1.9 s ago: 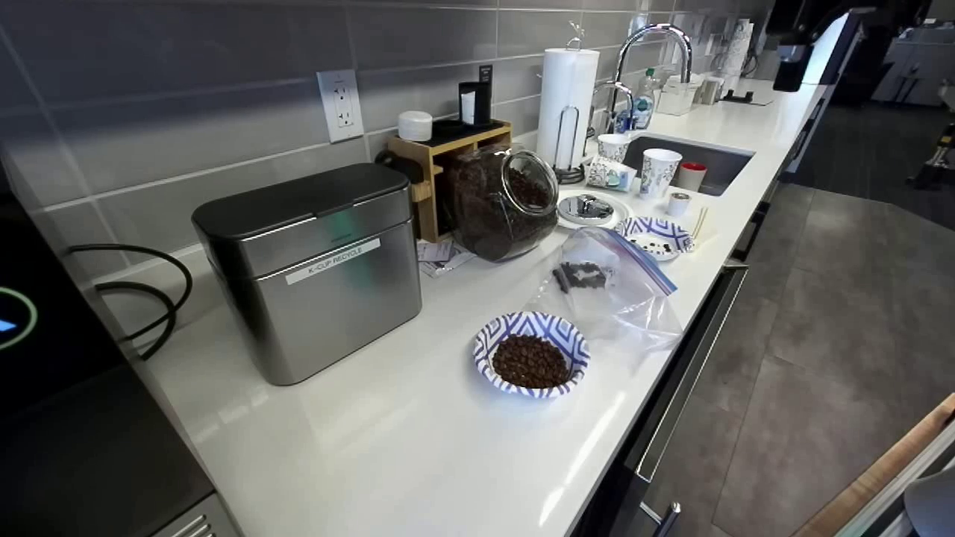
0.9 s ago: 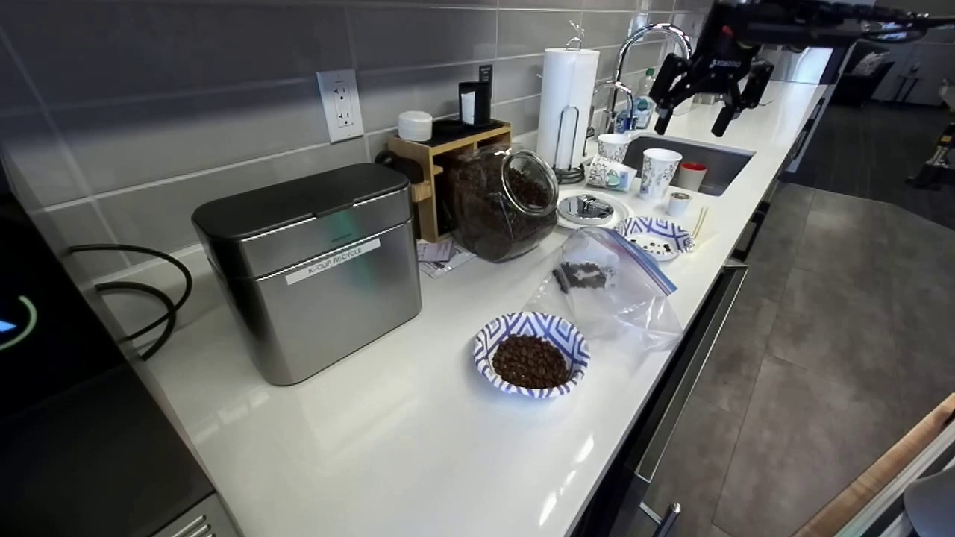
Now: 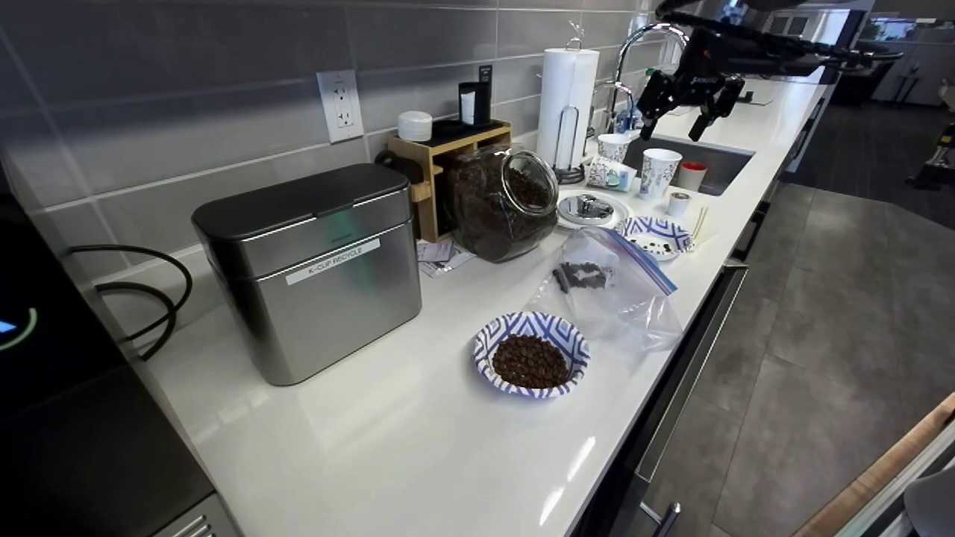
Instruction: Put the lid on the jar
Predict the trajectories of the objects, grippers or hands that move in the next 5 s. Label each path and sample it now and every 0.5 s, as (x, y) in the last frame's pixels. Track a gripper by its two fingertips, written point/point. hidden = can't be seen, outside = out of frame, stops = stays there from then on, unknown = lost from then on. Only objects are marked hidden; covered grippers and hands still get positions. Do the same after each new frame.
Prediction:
round shiny metal jar lid: (586, 209) (586, 209) (586, 209) (586, 209) (586, 209) (586, 209) (586, 209) (586, 209) (586, 209) (585, 206) (595, 186)
gripper: (691, 138)/(646, 139) (663, 146)/(628, 150) (637, 158)/(607, 164) (625, 172)/(597, 178) (616, 181)/(589, 188) (611, 188)/(585, 195) (605, 191)/(581, 199) (600, 196)/(578, 203) (593, 201)/(581, 205) (593, 198)/(581, 202) (598, 173)/(585, 176)

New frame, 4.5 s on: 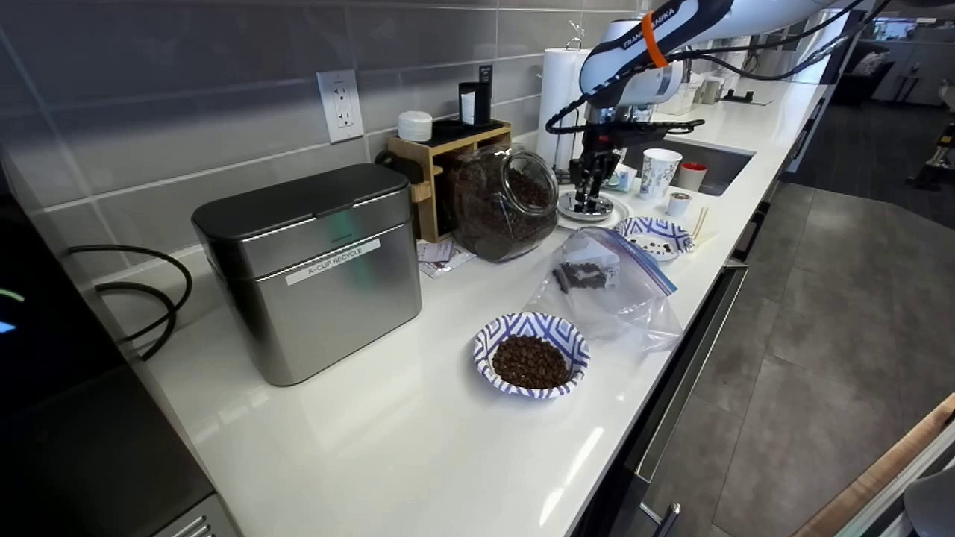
round shiny metal jar lid: (585, 206) (595, 184) (606, 163) (606, 151) (606, 146) (608, 141) (614, 134) (605, 142) (591, 150) (579, 160) (561, 166)
gripper: (593, 197)/(581, 200) (599, 171)/(586, 175) (617, 152)/(600, 154) (622, 141)/(602, 141) (623, 138)/(601, 137) (623, 134)/(602, 133) (630, 126)/(610, 124) (624, 132)/(604, 130) (599, 145)/(579, 145) (594, 151)/(574, 151) (575, 157)/(556, 158)

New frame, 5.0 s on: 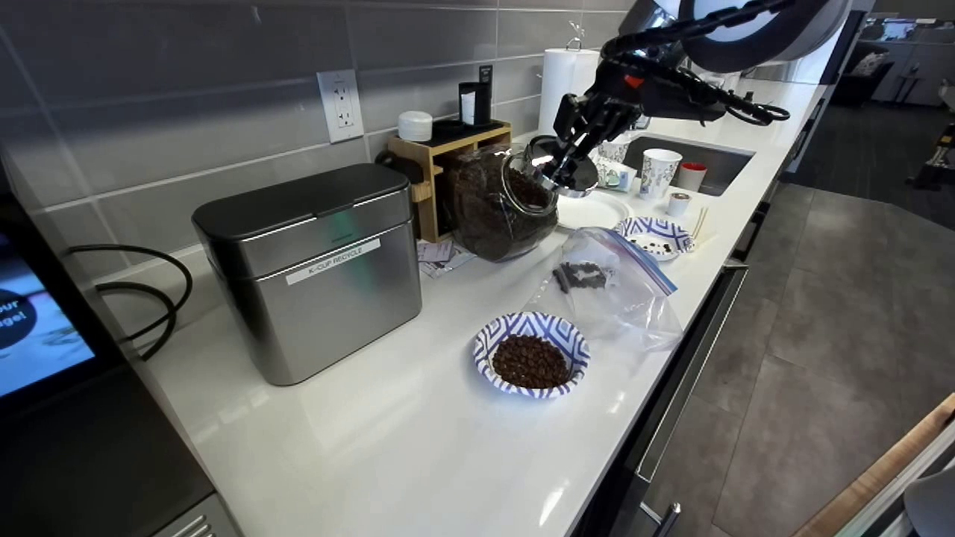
round shiny metal jar lid: (561, 166) (557, 167) (553, 168) (549, 170) (545, 172) (538, 177) (534, 181) stops
gripper: (575, 157)/(556, 158) (571, 158)/(552, 159) (571, 161)/(551, 162) (563, 162)/(543, 163) (558, 163)/(538, 164) (550, 166)/(531, 167) (547, 172)/(528, 174) (544, 176)/(525, 178) (552, 178)/(517, 182) (548, 181)/(509, 184) (563, 174)/(525, 178)

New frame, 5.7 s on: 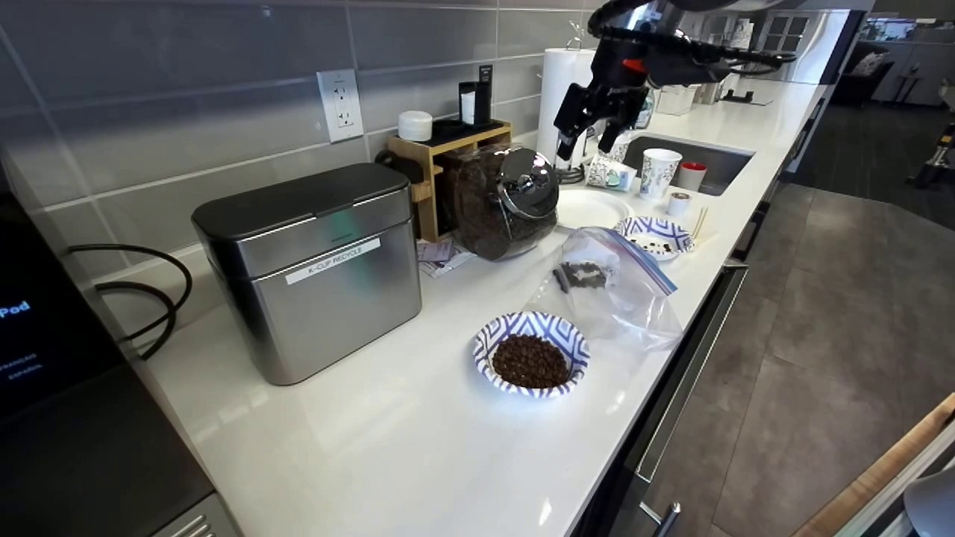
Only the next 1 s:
gripper: (601, 150)/(564, 158) (638, 125)/(600, 134) (653, 110)/(615, 119)

